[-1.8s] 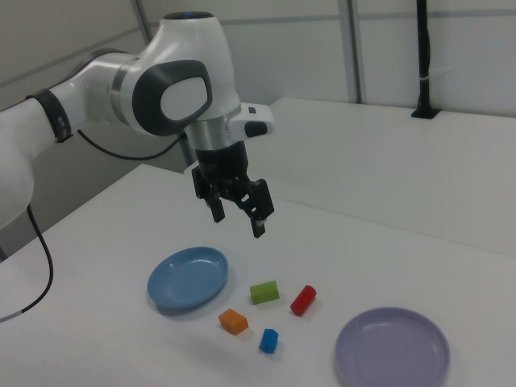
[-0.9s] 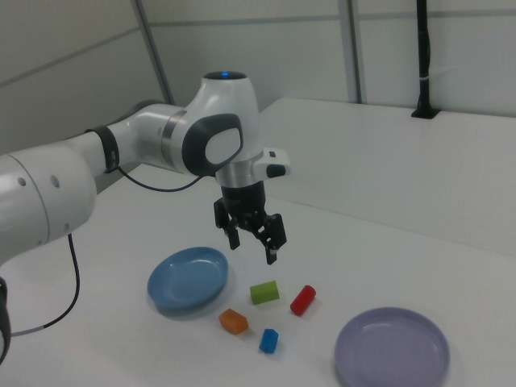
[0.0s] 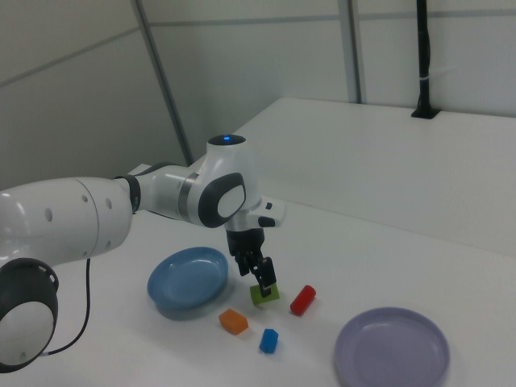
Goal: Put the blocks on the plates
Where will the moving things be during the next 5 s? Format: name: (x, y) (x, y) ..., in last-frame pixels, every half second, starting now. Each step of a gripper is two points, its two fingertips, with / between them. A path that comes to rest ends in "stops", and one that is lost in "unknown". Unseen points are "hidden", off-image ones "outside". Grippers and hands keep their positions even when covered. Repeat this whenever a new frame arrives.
green block: (264, 293) (264, 293) (252, 285) (222, 267) (206, 270) (198, 283) (196, 289) stops
gripper: (266, 295)/(246, 276) (264, 300)/(255, 285) (267, 299)/(262, 291) (243, 274)/(235, 268) (194, 274)/(185, 270) (196, 276)/(177, 270) (218, 279)/(189, 273) (251, 310)/(217, 303) (247, 327)/(219, 319) (247, 331)/(226, 326) (247, 326)/(228, 321)

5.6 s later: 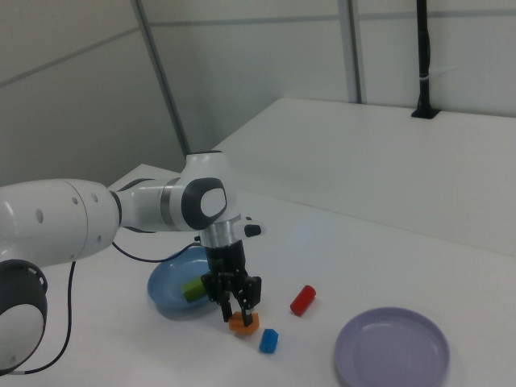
orange block: (244, 323) (214, 286) (210, 281) (205, 275) (201, 271) (201, 271) (201, 271) (201, 271) (201, 271) hidden hidden
red cylinder block: (303, 300) (303, 300) (303, 300) (303, 300) (303, 300) (304, 301) (305, 302) (331, 306) (371, 313) (386, 327) (400, 342)
gripper: (248, 324)/(231, 321) (217, 287)/(201, 286) (193, 269)/(177, 268) (205, 262)/(180, 259) (266, 265)/(239, 257) (302, 302)/(276, 289) (310, 312)/(296, 304) (312, 309)/(303, 304) (381, 325)/(369, 318) (420, 342)/(407, 334) (422, 346)/(394, 328)

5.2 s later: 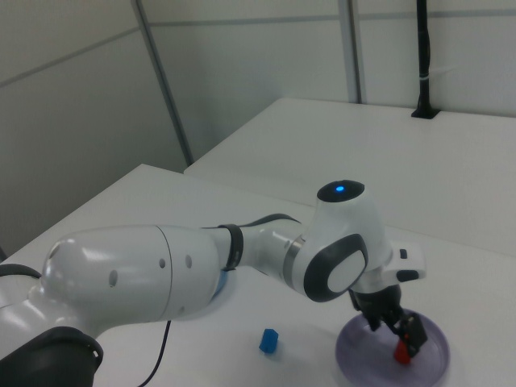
blue block: (268, 341) (268, 341) (268, 341) (270, 342) (271, 342) (273, 343) (274, 343) (275, 343) (279, 342) (299, 336) (319, 331)
gripper: (415, 353)/(380, 330) (335, 326)/(299, 304) (303, 351)/(263, 343) (296, 344)/(256, 338) (284, 348)/(261, 344) (283, 347)/(264, 344) (330, 327)/(308, 322) (303, 325)/(263, 318) (293, 344)/(263, 339) (285, 350)/(266, 348) (304, 341)/(287, 339)

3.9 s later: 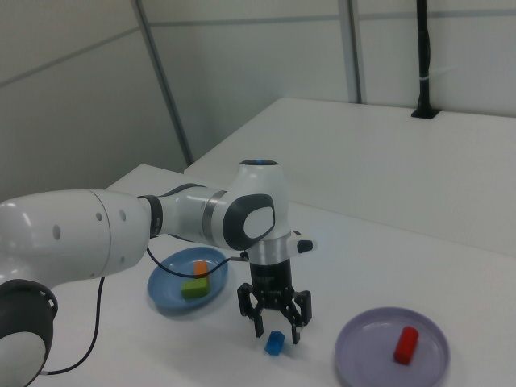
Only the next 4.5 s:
blue block: (275, 343) (295, 337) (314, 332) (331, 332) (342, 340) (354, 348) stops
gripper: (296, 341)/(262, 335) (287, 349)/(263, 346) (292, 347)/(275, 345) (360, 345)/(342, 341) (371, 355)/(343, 348) (347, 326)/(305, 313) (252, 261)/(218, 248) (222, 227)/(188, 216) (218, 223)/(183, 212) (220, 216)/(185, 205)

